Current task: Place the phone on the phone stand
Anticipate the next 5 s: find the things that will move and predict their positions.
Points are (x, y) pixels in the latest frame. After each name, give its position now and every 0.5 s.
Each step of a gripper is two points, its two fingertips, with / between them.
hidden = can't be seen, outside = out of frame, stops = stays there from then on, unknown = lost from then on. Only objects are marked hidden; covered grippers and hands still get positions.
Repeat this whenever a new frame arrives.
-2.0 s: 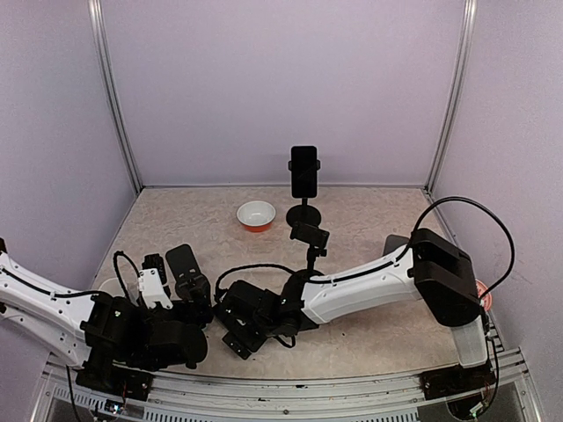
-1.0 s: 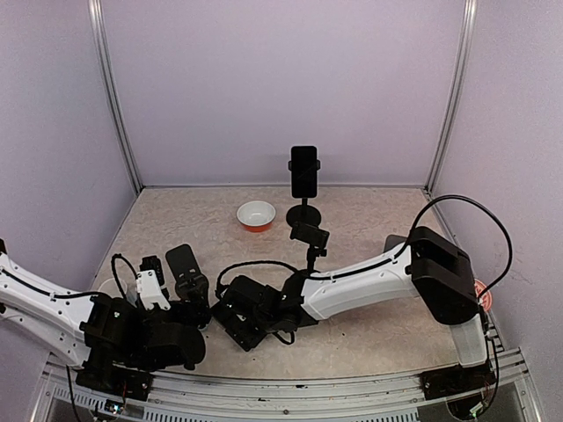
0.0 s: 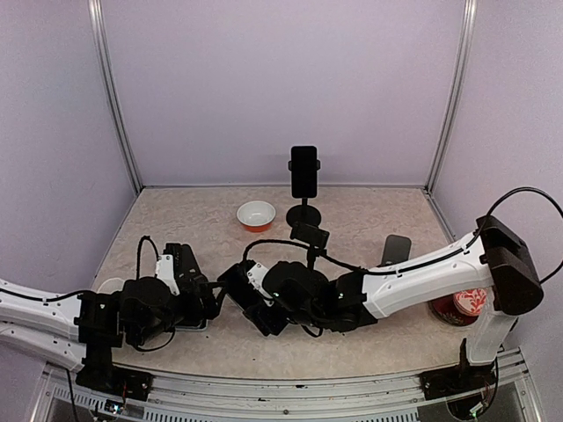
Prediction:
black smartphone: (247, 293) (245, 286) (240, 283) (238, 289) (247, 307) (267, 332) (281, 347) (281, 347) (281, 344) (287, 316) (291, 328)
robot's left gripper: (194, 283)/(226, 284) (206, 278)/(231, 276) (221, 272)/(233, 272) (229, 274)/(230, 274) (234, 285)/(235, 286) (272, 312)/(273, 314) (282, 332)/(282, 335) (282, 332)/(282, 334) (282, 317)/(286, 338) (286, 319)/(289, 333) (291, 335)/(292, 337)
robot's right gripper: (245, 313)/(266, 292) (245, 311)/(267, 287) (239, 310)/(262, 285) (234, 312)/(262, 281) (257, 288)/(278, 249) (282, 301)/(284, 269) (285, 318)/(282, 297) (285, 322)/(283, 310) (284, 314)/(284, 312) (296, 282)/(296, 280) (289, 290)/(288, 278)

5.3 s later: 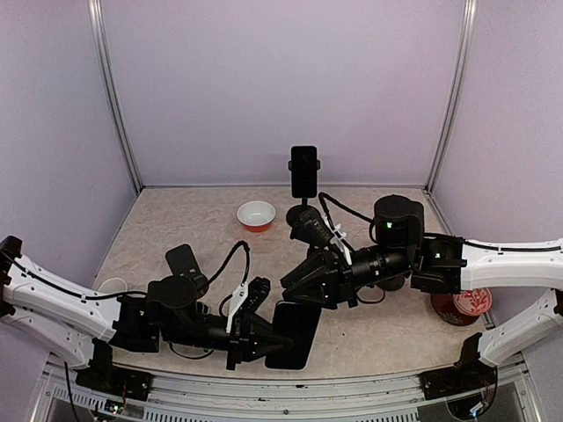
black smartphone: (293, 335) (292, 334) (292, 331) (290, 330) (290, 330) (292, 333) (317, 298) (349, 267) (372, 249) (373, 251) (373, 255)
robot's left gripper: (291, 340)/(292, 342) (291, 339)/(291, 341) (291, 336)/(291, 338) (291, 334)/(291, 336) (290, 334)/(291, 336) (289, 328)/(292, 339) (272, 283)/(289, 311) (273, 251)/(295, 270) (285, 251)/(302, 273) (287, 210)/(298, 225) (300, 223)/(302, 232)
robot's right gripper: (284, 297)/(282, 285) (286, 303)/(282, 286) (290, 312)/(284, 294) (279, 321)/(276, 304) (276, 316)/(274, 305) (275, 311)/(274, 308) (307, 268)/(308, 265) (353, 228)/(355, 227) (375, 216)/(377, 215) (371, 221)/(373, 220) (374, 224)/(376, 223)

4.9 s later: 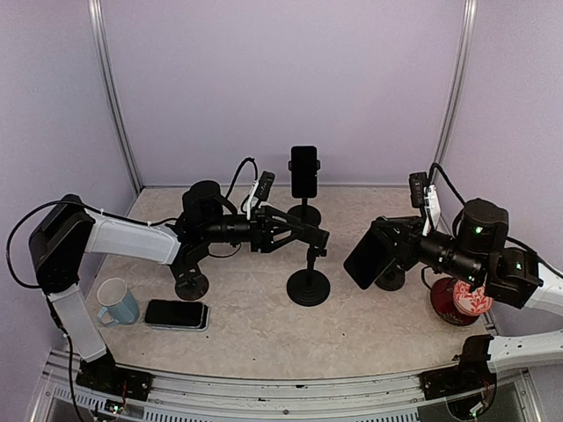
black smartphone: (373, 255) (372, 256) (372, 257) (371, 258) (367, 261) (358, 268) (353, 273) (340, 282) (324, 292) (323, 292) (325, 298)
black clamp phone stand with round base: (309, 265) (309, 265) (310, 265) (310, 265) (311, 268) (314, 272) (310, 284) (310, 293) (313, 302) (312, 315) (307, 316)
robot's left gripper: (299, 223)/(302, 232) (299, 224)/(300, 232) (297, 228)/(299, 234) (298, 231)/(298, 233) (298, 232)/(299, 234) (304, 242)/(305, 246) (301, 254)/(301, 257) (301, 259)/(302, 263) (313, 275)/(314, 280) (311, 284)/(312, 290) (311, 287)/(312, 293)
robot's right gripper: (374, 223)/(377, 222) (374, 224)/(376, 223) (373, 225)/(375, 224) (373, 227)/(375, 226) (367, 230)/(369, 229) (354, 239)/(356, 237) (347, 245)/(350, 243) (332, 268)/(332, 265) (315, 265)/(313, 262) (318, 266)/(317, 263) (317, 274)/(316, 270)

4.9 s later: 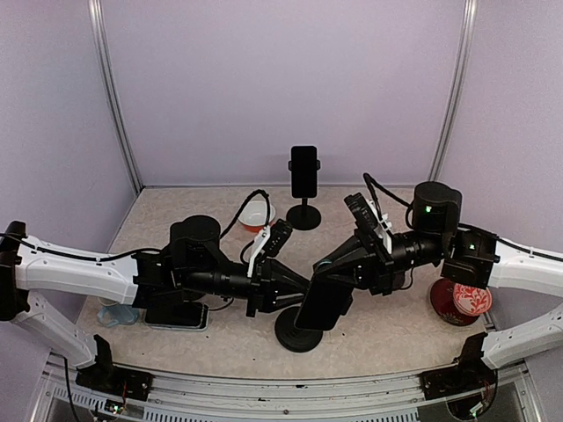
black smartphone: (325, 297) (327, 298) (334, 293) (336, 293) (336, 290) (337, 286) stops
black clamp phone stand with round base: (308, 316) (299, 311) (272, 295) (262, 296) (259, 295) (259, 294) (259, 294) (260, 290) (261, 286) stops
robot's left gripper: (311, 287)/(312, 293) (308, 285)/(310, 291) (305, 275)/(305, 276) (307, 267)/(307, 268) (274, 241)/(288, 267) (246, 255)/(276, 259) (248, 265)/(273, 266) (263, 262)/(279, 267) (241, 245)/(267, 257) (211, 244)/(235, 251) (222, 259)/(247, 268)
robot's right gripper: (317, 273)/(316, 270) (323, 272)/(322, 268) (323, 270)/(323, 267) (327, 271)/(327, 268) (327, 267)/(327, 265) (329, 260)/(330, 257) (331, 256)/(331, 254) (335, 255)/(335, 252) (335, 257)/(336, 255) (331, 260)/(332, 258) (330, 258)/(331, 256)

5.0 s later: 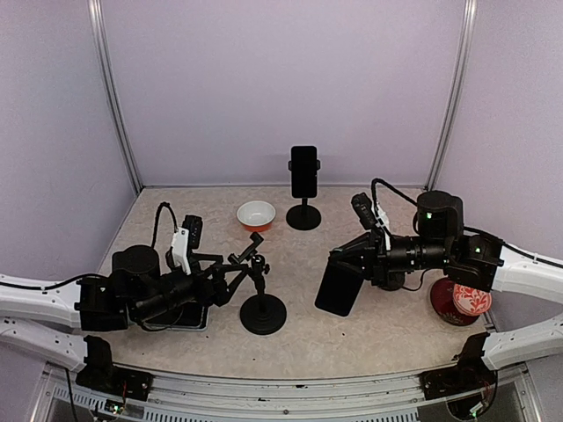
black smartphone: (340, 284) (340, 284) (340, 284) (340, 285) (341, 282) (341, 277) (342, 274) stops
black clamp phone stand with round base: (261, 285) (261, 285) (263, 285) (266, 279) (269, 276) (273, 275) (274, 275) (274, 277) stops
robot's left gripper: (222, 259)/(247, 268) (206, 254)/(235, 258) (216, 238)/(246, 242) (232, 226)/(263, 230) (256, 228)/(283, 235) (245, 214)/(274, 219) (252, 226)/(290, 235) (247, 238)/(284, 247) (227, 239)/(259, 246) (222, 243)/(253, 249) (234, 246)/(266, 253)
robot's right gripper: (330, 258)/(331, 256) (330, 258)/(331, 256) (331, 258)/(331, 256) (331, 258)/(332, 256) (333, 259)/(334, 256) (331, 252)/(332, 250) (332, 247)/(334, 245) stops

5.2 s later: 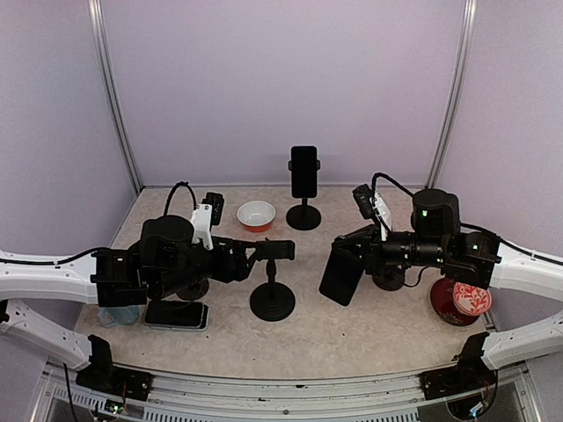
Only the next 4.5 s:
black smartphone: (343, 273) (343, 273) (343, 275) (342, 277) (340, 280) (336, 283) (335, 287) stops
robot's left gripper: (233, 243)/(261, 247) (244, 248)/(268, 253) (244, 247)/(266, 252) (243, 249)/(265, 254) (248, 253)/(270, 259) (252, 258)/(273, 263) (254, 262)/(276, 267) stops
robot's right gripper: (334, 245)/(336, 243) (334, 248)/(336, 246) (334, 249)/(336, 247) (334, 249)/(336, 247) (330, 255)/(332, 253) (327, 259)/(329, 257) (324, 263)/(326, 262) stops

